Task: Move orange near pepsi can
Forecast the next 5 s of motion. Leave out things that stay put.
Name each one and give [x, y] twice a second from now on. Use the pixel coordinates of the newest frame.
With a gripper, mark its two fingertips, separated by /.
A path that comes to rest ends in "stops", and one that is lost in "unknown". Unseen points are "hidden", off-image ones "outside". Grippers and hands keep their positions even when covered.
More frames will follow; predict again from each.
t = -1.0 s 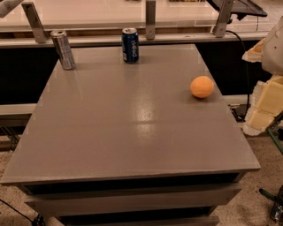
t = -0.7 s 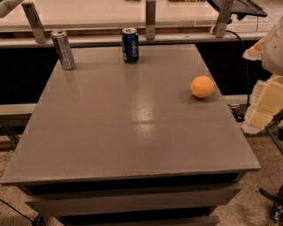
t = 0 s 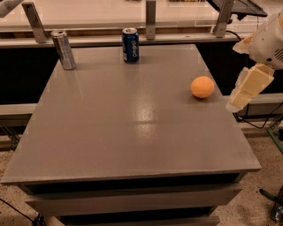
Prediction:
orange: [202, 87] [202, 87] [202, 87] [201, 87] [201, 87] [199, 87] [197, 84] [181, 69] [167, 59] [158, 57] [150, 56]
gripper with yellow fingers: [230, 109]/[234, 49] [218, 98]/[223, 47] [209, 96]/[216, 51] [205, 98]/[210, 62] [201, 99]/[205, 72] [197, 99]/[201, 78] [194, 96]/[198, 75] [179, 81]/[183, 61] [165, 71]/[168, 50] [156, 69]/[160, 49] [148, 68]/[152, 49]

